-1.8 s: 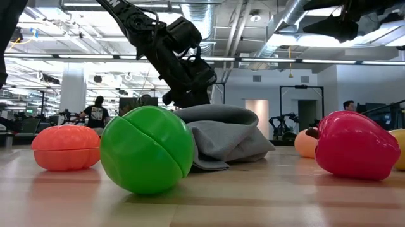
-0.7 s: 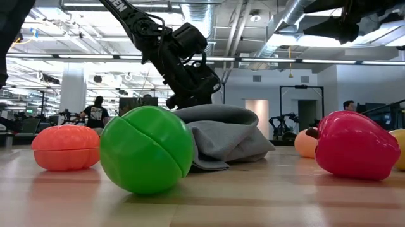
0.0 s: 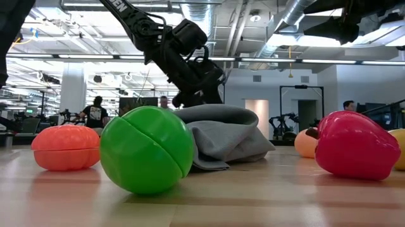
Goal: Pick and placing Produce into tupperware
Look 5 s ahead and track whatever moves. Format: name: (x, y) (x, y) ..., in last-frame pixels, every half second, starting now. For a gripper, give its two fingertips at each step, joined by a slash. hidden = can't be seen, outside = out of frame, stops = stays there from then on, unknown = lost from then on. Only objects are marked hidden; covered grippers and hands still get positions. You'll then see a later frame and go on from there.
robot's left gripper: (213, 116)/(225, 111) (224, 101)/(234, 93) (214, 97)/(222, 86) (190, 97)/(195, 87) (166, 81)/(162, 80) (149, 90)/(145, 93) (158, 106)/(152, 112) (167, 109)/(163, 113) (166, 113)/(163, 113) (165, 126)/(159, 129) (164, 132)/(160, 135)
robot's right gripper: (304, 13)/(305, 33) (305, 15)/(305, 35) (306, 18)/(306, 38) (306, 19)/(306, 38) (306, 19)/(307, 39) (306, 21)/(307, 40) stops

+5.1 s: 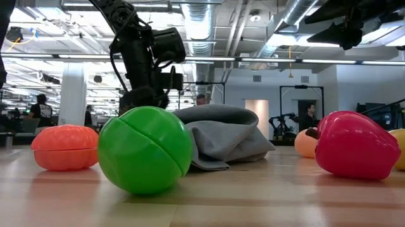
small light green toy fruit: hidden hidden hidden hidden hidden hidden hidden hidden (162, 109) (181, 95) (204, 84)
robot's left gripper: (164, 134)/(159, 138) (164, 143)/(160, 146) (163, 144)/(159, 147) (161, 145)/(158, 147) (160, 145)/(158, 147) (159, 145)/(157, 146) (155, 138)/(153, 139) (156, 130)/(155, 126) (161, 118)/(160, 105) (182, 103)/(181, 93) (206, 91)/(209, 85)

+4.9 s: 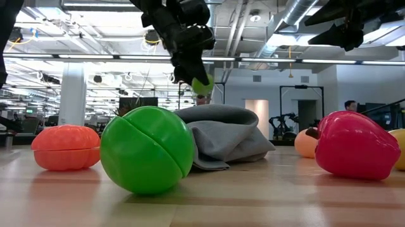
small light green toy fruit: (203, 84) (209, 86) (214, 95) hidden hidden hidden hidden hidden hidden hidden hidden
robot's left gripper: (204, 92)/(207, 85) (210, 89)/(215, 86) (214, 107)/(221, 105) (212, 113)/(220, 113) (212, 112)/(220, 112) (214, 111)/(222, 111) (216, 109)/(224, 108) (217, 108)/(225, 107) (220, 117)/(230, 117) (214, 120)/(223, 120) (213, 123)/(223, 121)
robot's right gripper: (305, 25)/(308, 43) (305, 25)/(308, 43) (306, 25)/(309, 44) (306, 28)/(310, 46) (306, 29)/(310, 46) (306, 29)/(310, 46) (306, 29)/(310, 46) (306, 29)/(310, 46) (308, 34)/(312, 51) stops

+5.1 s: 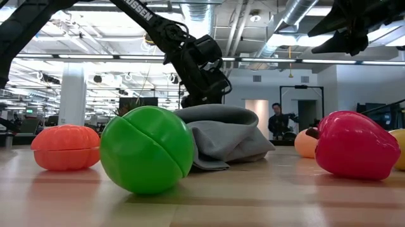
robot's left gripper: (213, 123)/(223, 121) (215, 123)/(225, 120) (212, 106)/(219, 100) (174, 89)/(178, 74) (168, 50)/(169, 36) (153, 16)/(155, 4) (119, 10)/(126, 6) (82, 52)/(80, 34) (68, 72)/(41, 48) (87, 92)/(61, 74) (89, 119)/(50, 103)

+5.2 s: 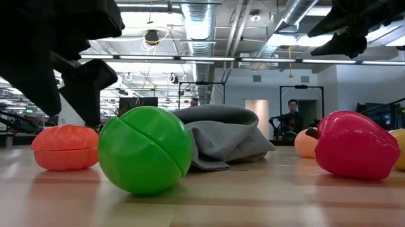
orange toy pumpkin: (66, 148) (67, 148) (68, 148) (68, 148) (68, 148) (68, 148) (68, 148) (69, 148) (72, 147) (75, 147) (79, 138)
robot's left gripper: (96, 125)/(58, 114) (98, 136)/(57, 125) (105, 138)/(69, 128) (99, 140)/(59, 129) (102, 139)/(63, 128) (101, 139)/(60, 126) (107, 167)/(64, 164) (101, 166)/(53, 170) (97, 167)/(55, 170) (96, 167)/(56, 170) (99, 157)/(64, 158)

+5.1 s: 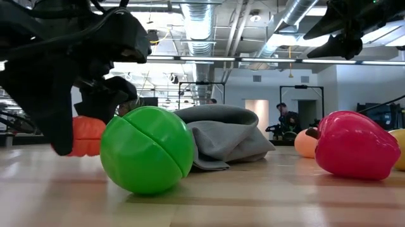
orange toy pumpkin: (80, 136) (103, 113) (101, 103) (139, 52) (156, 56) (173, 61) hidden hidden hidden hidden hidden
robot's left gripper: (101, 154)/(69, 155) (121, 133)/(96, 129) (118, 122)/(94, 117) (148, 65)/(143, 58) (170, 47)/(173, 42) (180, 66)/(186, 61) (194, 82)/(201, 77) (216, 99)/(224, 95) (210, 117)/(218, 114) (203, 121)/(211, 119) (204, 120)/(212, 118)
robot's right gripper: (305, 39)/(309, 56) (305, 38)/(309, 56) (305, 39)/(308, 56) (305, 39)/(308, 56) (305, 38)/(308, 56) (305, 38)/(308, 56) (302, 36)/(306, 53) (298, 44)/(304, 60) stops

